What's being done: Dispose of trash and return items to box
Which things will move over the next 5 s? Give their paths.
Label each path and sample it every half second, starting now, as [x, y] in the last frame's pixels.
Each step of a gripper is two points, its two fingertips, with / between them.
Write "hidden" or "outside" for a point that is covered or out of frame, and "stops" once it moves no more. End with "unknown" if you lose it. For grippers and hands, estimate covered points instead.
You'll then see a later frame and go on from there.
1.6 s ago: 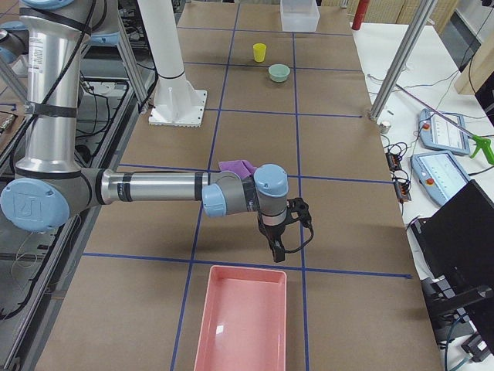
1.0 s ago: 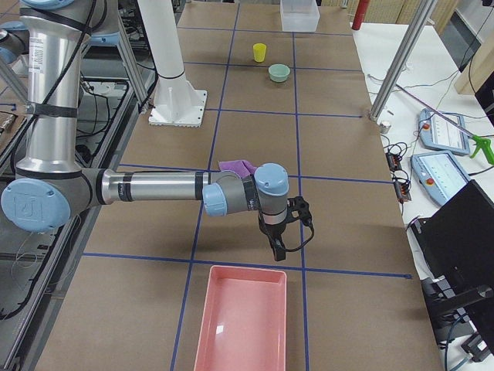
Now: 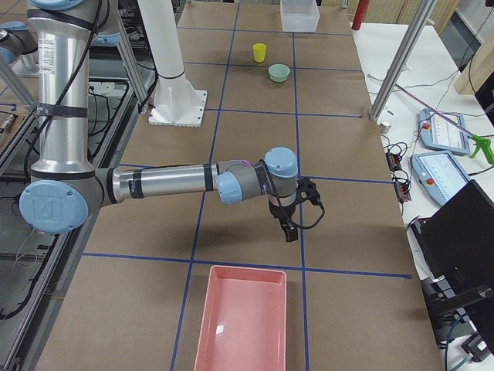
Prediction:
yellow cup: [259, 53] [259, 53] [259, 53] [259, 53] [259, 53] [264, 46] [276, 30] [287, 15] [291, 8] stops
left gripper: [291, 241]/[293, 238] [291, 220]/[292, 217] [290, 199]/[291, 195] [288, 193]/[289, 190] [286, 187]/[287, 184] stops
right gripper: outside outside [275, 11]/[276, 10] [269, 25]/[271, 23] [264, 38]/[265, 37] [266, 39]/[267, 37] [277, 23]/[278, 22] [288, 8]/[289, 7] outside outside outside

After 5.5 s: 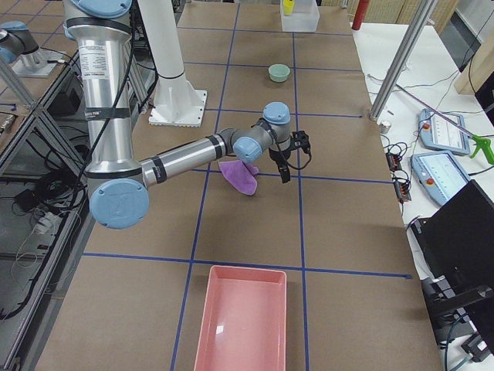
pale green bowl: [279, 73] [279, 73] [279, 73] [279, 73] [280, 73] [281, 73] [282, 73] [288, 58] [295, 38] [302, 20] [301, 12]
right gripper: outside outside outside outside outside outside [283, 68]/[284, 66] [288, 53]/[290, 51] [296, 33]/[298, 31] [302, 15]/[304, 13] [302, 8]/[304, 7]

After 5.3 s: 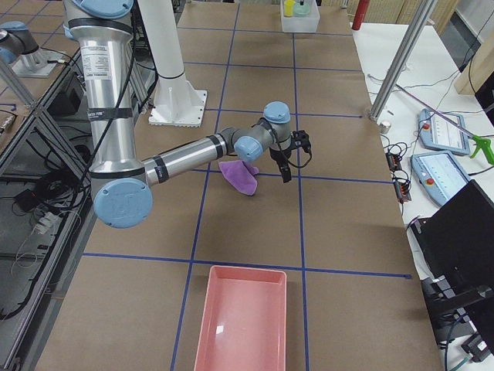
left gripper: [286, 182]/[287, 179] [287, 182]/[288, 179] [287, 181]/[288, 178] [287, 181]/[288, 178] [287, 180]/[288, 177] [286, 176]/[286, 173] [282, 167]/[282, 164] [278, 159]/[279, 156] [269, 157]/[269, 154] [256, 158]/[257, 156] [249, 161]/[251, 158]

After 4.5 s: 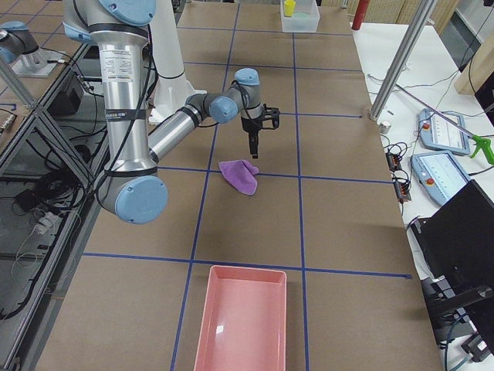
purple cloth: [240, 176] [240, 176] [240, 176] [240, 176] [240, 176] [244, 180] [254, 187] [263, 195] [263, 227] [256, 274] [250, 319]
left gripper: [255, 158]/[255, 156] [249, 161]/[250, 159] [243, 164]/[245, 161] [241, 165]/[242, 163] [241, 166]/[242, 164] [246, 168]/[247, 166] [257, 174]/[258, 172] [268, 180]/[269, 178] [270, 216]/[271, 214] [267, 271]/[268, 268] [265, 321]/[266, 318]

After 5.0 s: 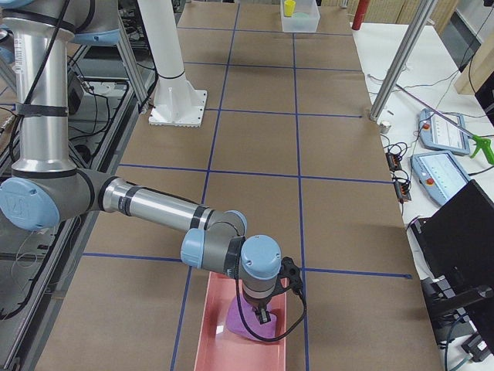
left gripper: [264, 323]/[266, 320] [279, 284]/[280, 280] [285, 266]/[286, 262] [284, 262]/[285, 258] [283, 258]/[284, 255] [279, 257]/[280, 254] stops

